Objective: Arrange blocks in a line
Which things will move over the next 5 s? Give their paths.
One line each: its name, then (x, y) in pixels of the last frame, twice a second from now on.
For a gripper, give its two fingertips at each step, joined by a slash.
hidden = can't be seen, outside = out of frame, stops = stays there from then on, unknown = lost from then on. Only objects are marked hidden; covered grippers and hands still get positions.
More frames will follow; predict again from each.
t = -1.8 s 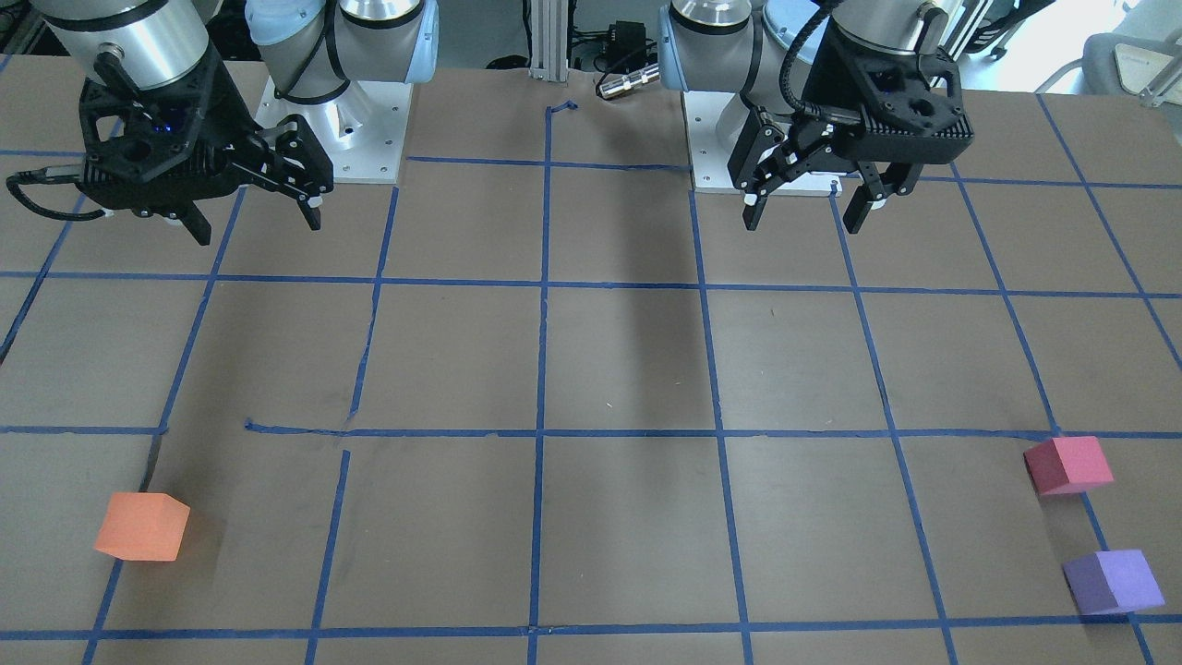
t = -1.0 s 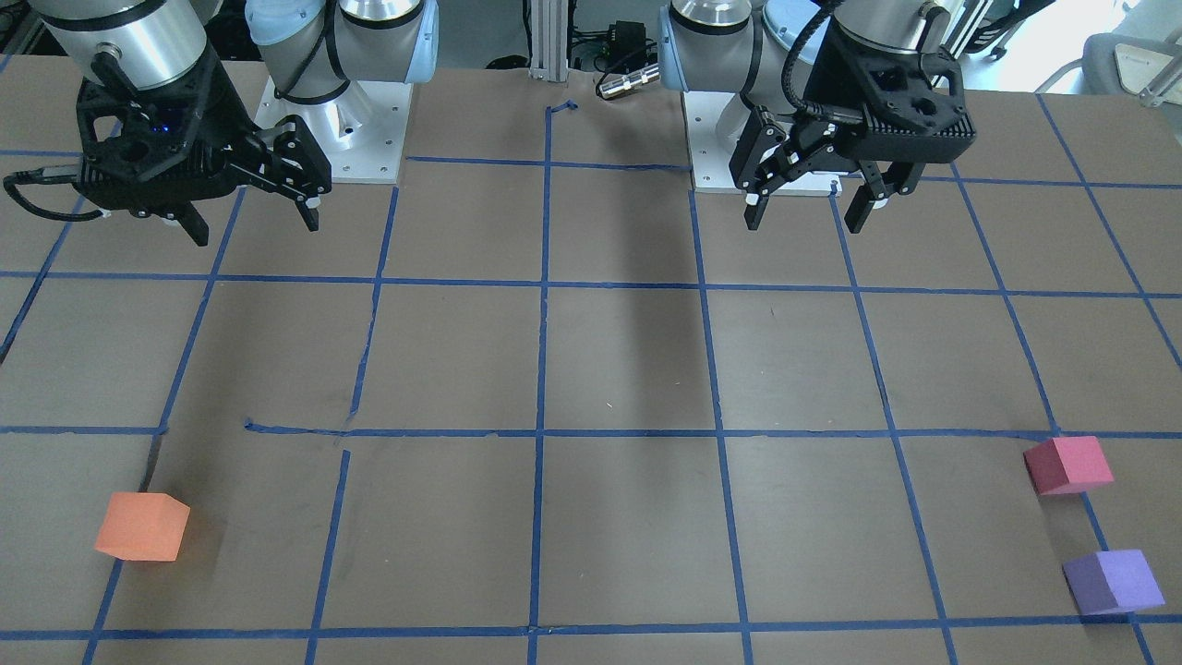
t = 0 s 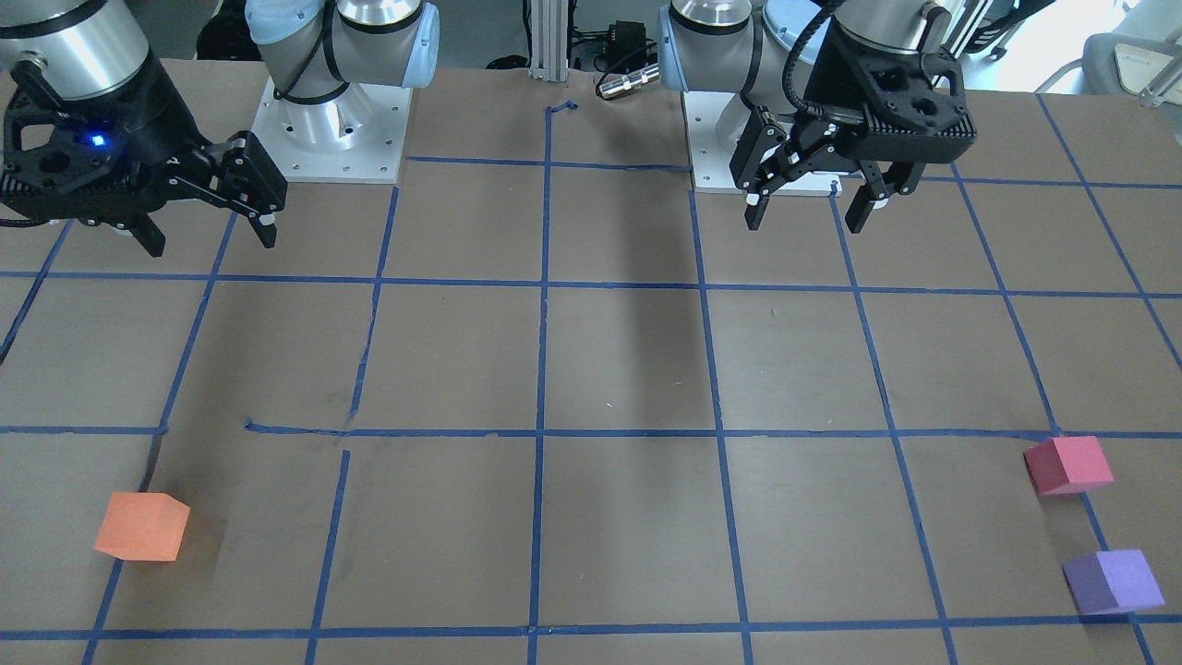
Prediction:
orange block: (142, 526) (142, 526) (142, 526) (142, 526) (142, 526) (142, 526) (142, 526) (170, 528) (240, 532) (311, 535) (416, 510)
robot's right gripper: (269, 241)/(165, 249) (254, 240)/(150, 245) (239, 260)/(135, 263) (212, 369)/(112, 369) (154, 427)/(60, 420) (150, 487)/(63, 480) (165, 519)/(85, 512) (168, 519)/(96, 512) (184, 524)/(136, 523) (328, 515)/(278, 520) (497, 477)/(453, 477)

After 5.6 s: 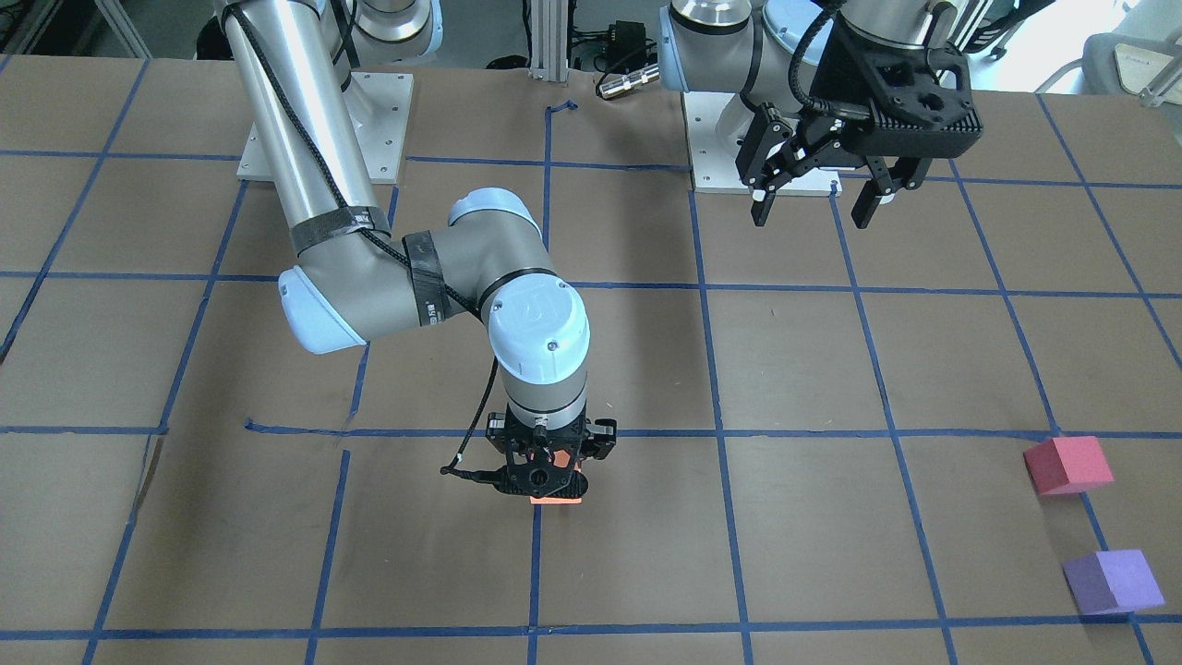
robot's left gripper: (853, 223)/(762, 221) (852, 223)/(761, 221) (856, 222)/(765, 221) (857, 221)/(766, 220) (858, 219)/(765, 217) (860, 219)/(767, 217) (858, 220)/(766, 219) (858, 222)/(767, 221) (814, 303)/(727, 304) (687, 412)/(607, 417) (613, 467)/(538, 476)
robot's right gripper: (575, 459)/(534, 456) (584, 471)/(543, 469) (585, 470)/(528, 467) (571, 468)/(499, 465) (460, 439)/(381, 432) (337, 387)/(247, 379) (295, 220)/(192, 210) (286, 156)/(181, 145) (285, 148)/(181, 135) stops

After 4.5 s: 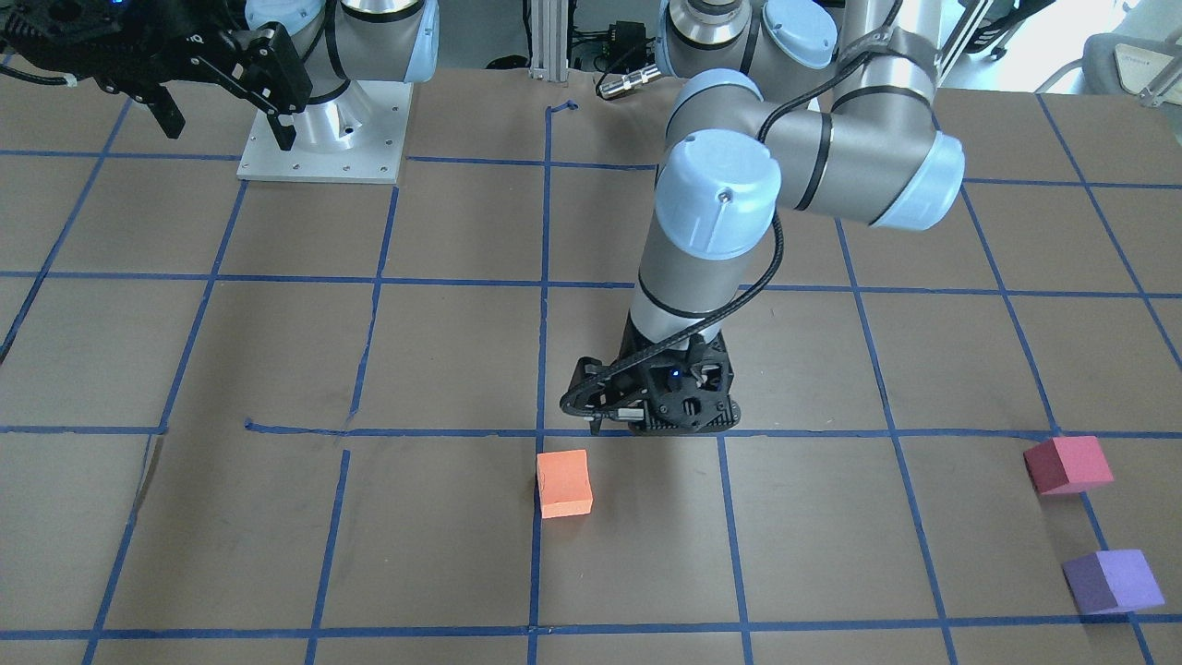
orange block: (563, 484) (563, 484) (563, 484) (563, 484) (563, 484) (659, 486) (783, 489) (922, 491) (1060, 493) (1078, 498) (1096, 503)
robot's left gripper: (677, 419)/(598, 425) (610, 469)/(536, 478) (599, 478)/(529, 487) (593, 482)/(534, 490) (584, 484)/(544, 489) (648, 485)/(608, 494) (789, 485)/(748, 496) (939, 494)/(896, 501) (1056, 494)/(1014, 497) (1117, 491)/(1077, 493) (1124, 510)/(1088, 512)

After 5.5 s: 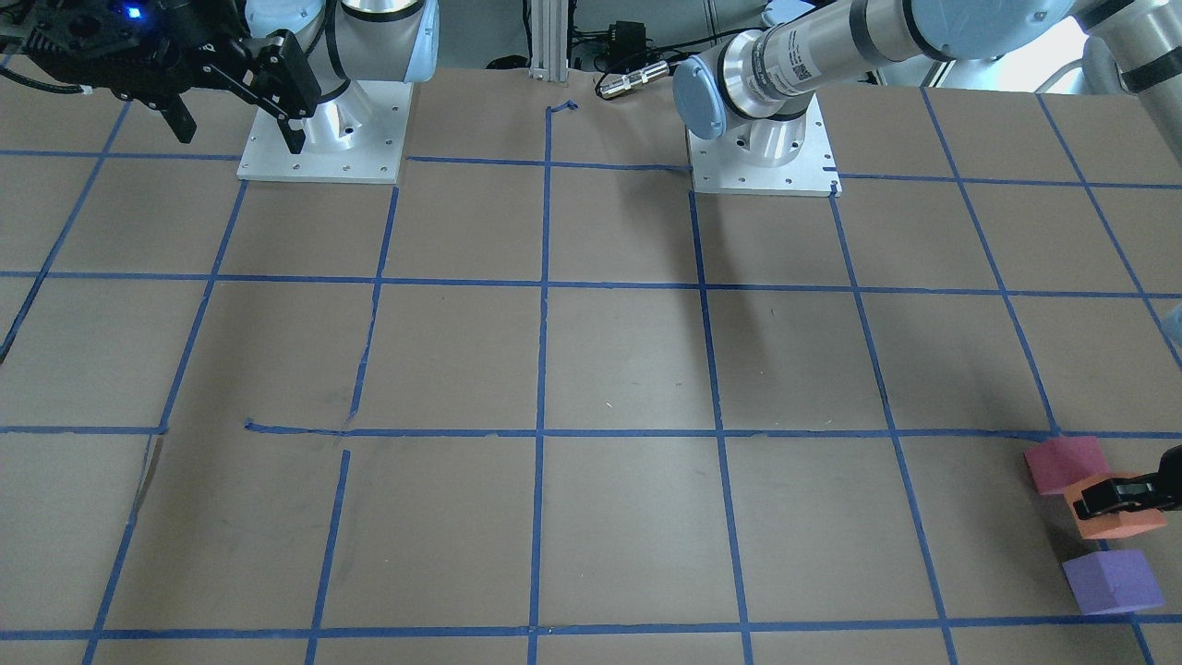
orange block: (1114, 508) (1107, 511) (1100, 515) (1094, 518) stops
robot's left gripper: (1112, 510)/(1077, 511) (1107, 511)/(1072, 512) (1098, 518)/(1064, 519) (1088, 526)/(1054, 527) (1089, 529)/(1053, 529) (1090, 530)/(1055, 529) (1087, 529)/(1051, 528) (1100, 528)/(1046, 524) (1131, 502)/(1065, 497) outside/(1128, 407) (1173, 287)/(1095, 278)

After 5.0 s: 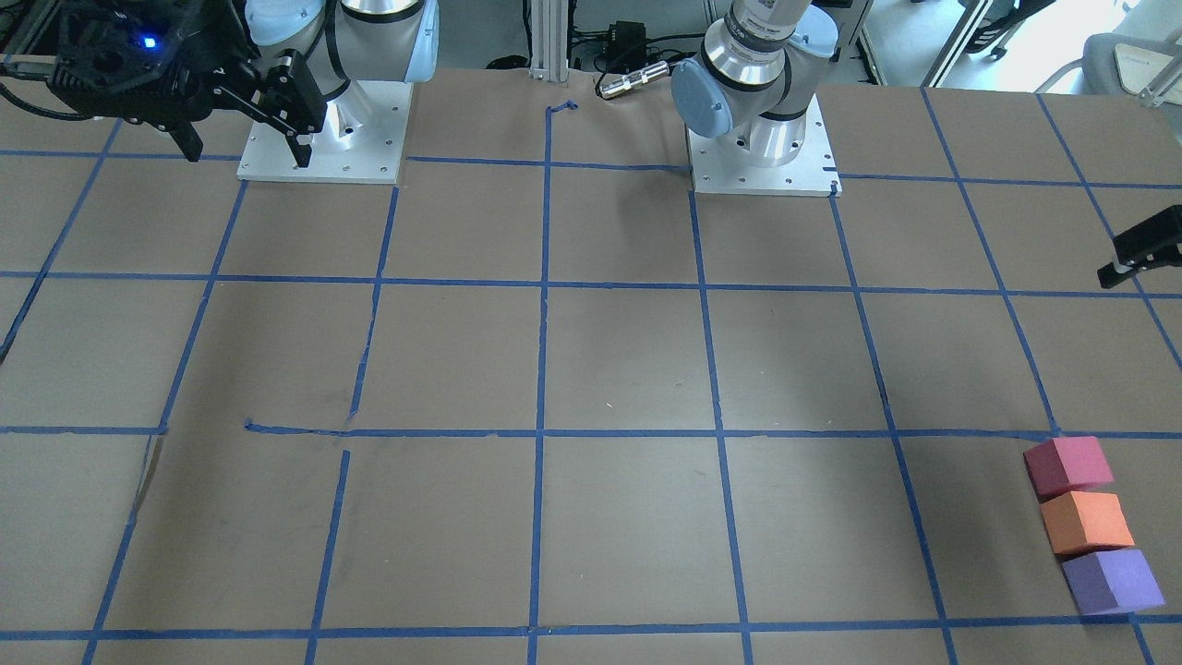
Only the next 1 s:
robot's left gripper: (1180, 296)/(1102, 286) (1057, 226)/(970, 224) (893, 223)/(804, 234)

